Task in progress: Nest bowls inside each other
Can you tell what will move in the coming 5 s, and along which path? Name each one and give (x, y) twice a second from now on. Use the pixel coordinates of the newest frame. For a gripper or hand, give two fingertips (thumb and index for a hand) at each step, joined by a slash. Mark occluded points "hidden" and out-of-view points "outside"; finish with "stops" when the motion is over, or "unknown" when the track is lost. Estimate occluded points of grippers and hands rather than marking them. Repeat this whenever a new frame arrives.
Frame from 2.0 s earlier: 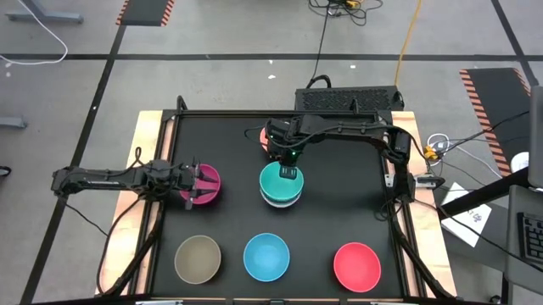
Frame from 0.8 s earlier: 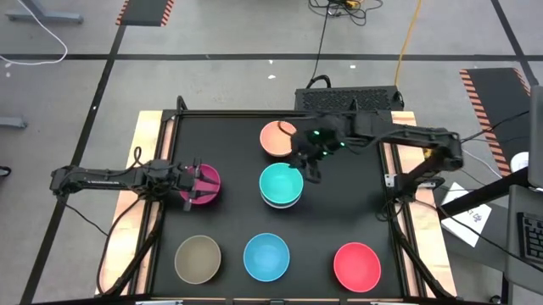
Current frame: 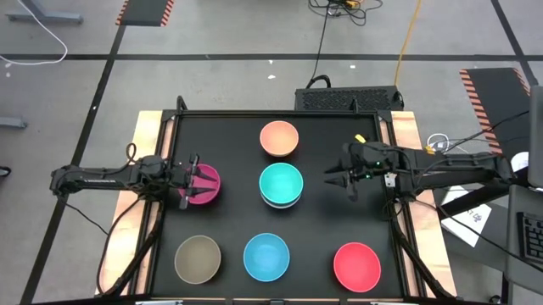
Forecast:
left gripper: (216, 190)/(217, 180) (216, 190)/(217, 180) (216, 190)/(217, 180) (216, 190)/(217, 180) (214, 186)/(215, 176) (211, 177)/(210, 167) (207, 167)/(206, 159) (206, 165)/(203, 154) (209, 172)/(203, 157) (207, 174)/(201, 163) (208, 182)/(202, 168)
right gripper: (324, 181)/(324, 172) (331, 183)/(330, 173) (337, 187)/(336, 177) (340, 191)/(338, 182) (338, 191)/(337, 184) stops

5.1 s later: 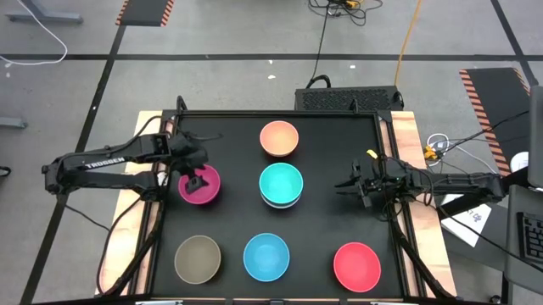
magenta bowl: (199, 184) (199, 184) (199, 184) (199, 183) (199, 181) (207, 169) (219, 159) (259, 152) (277, 172) (277, 176) (277, 180)
left gripper: (208, 184)/(203, 169) (206, 189)/(202, 175) (204, 194)/(201, 179) (204, 196)/(202, 182) (203, 196)/(202, 186) (209, 185)/(209, 180) (221, 175)/(221, 171) (259, 169)/(259, 165) (271, 189)/(272, 185) (272, 193)/(273, 189) (272, 197)/(273, 193)

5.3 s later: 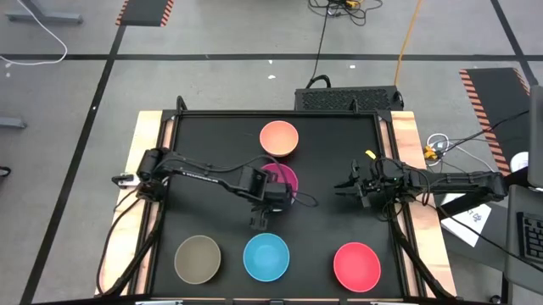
teal bowl: (279, 186) (271, 192) (273, 194) (271, 193) (270, 192) (269, 192) (268, 191) (267, 191) (265, 193) stops
white bowl: (278, 191) (271, 198) (273, 198) (271, 197) (269, 197) (268, 196) (267, 196) (266, 196) stops
magenta bowl: (277, 183) (272, 189) (275, 191) (273, 191) (271, 190) (270, 190) (270, 189) (269, 189) (267, 190) stops
left gripper: (272, 200)/(273, 196) (268, 205)/(268, 201) (270, 207)/(270, 203) (268, 207)/(268, 202) (266, 207)/(267, 202) (265, 206)/(266, 201) (265, 205)/(265, 201) (264, 205)/(265, 201) (262, 207)/(265, 200) stops

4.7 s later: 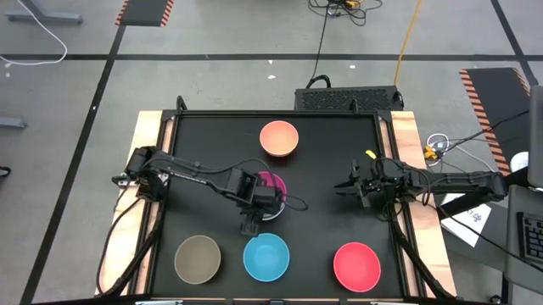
left gripper: (260, 209)/(265, 198) (261, 209)/(266, 196) (259, 211)/(266, 195) (241, 208)/(245, 194) (230, 204)/(232, 192) (223, 204)/(227, 193) (219, 203)/(224, 192) stops
right gripper: (334, 194)/(333, 187) (334, 194)/(333, 187) (334, 194)/(333, 187) (334, 194)/(333, 187) (334, 193)/(333, 186) (334, 186)/(333, 178) (331, 170)/(332, 163) (323, 143)/(325, 137) (312, 129)/(314, 123) (304, 127)/(305, 121) (296, 126)/(296, 119)

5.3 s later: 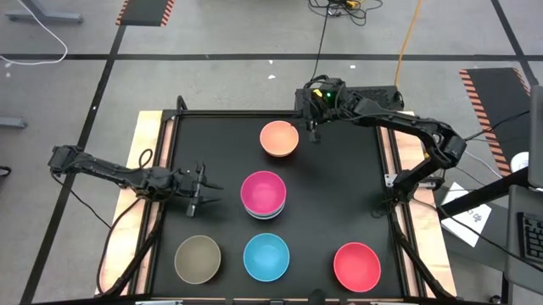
right gripper: (291, 125)/(290, 118) (288, 121)/(289, 115) (287, 119)/(288, 112) (293, 123)/(292, 113) (294, 131)/(292, 120) (294, 141)/(290, 128) (293, 147)/(289, 134) (292, 149)/(288, 137) (292, 151)/(286, 139) (292, 152)/(286, 142) (292, 151)/(288, 145)
human hand: outside outside outside (338, 289)/(356, 299) (327, 291)/(346, 299) (314, 293)/(333, 298) (308, 302)/(330, 303) outside outside outside outside

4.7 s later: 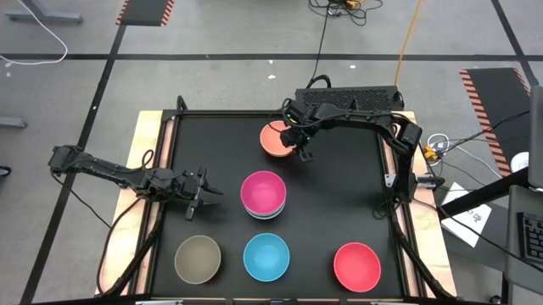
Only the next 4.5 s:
peach bowl: (279, 138) (281, 139) (283, 135) (281, 126) (277, 114) (267, 156) (263, 168) (263, 176) (263, 183) (263, 178)
left gripper: (221, 204)/(223, 194) (221, 205)/(223, 195) (220, 205)/(223, 195) (219, 207)/(223, 197) (217, 211)/(222, 201) stops
right gripper: (292, 152)/(287, 144) (292, 150)/(289, 146) (291, 147)/(289, 144) (288, 140)/(287, 136) (284, 129)/(283, 125) (278, 169)/(277, 165) (275, 182)/(272, 179) (275, 190)/(272, 186) (275, 197)/(272, 194) (274, 189)/(272, 185)

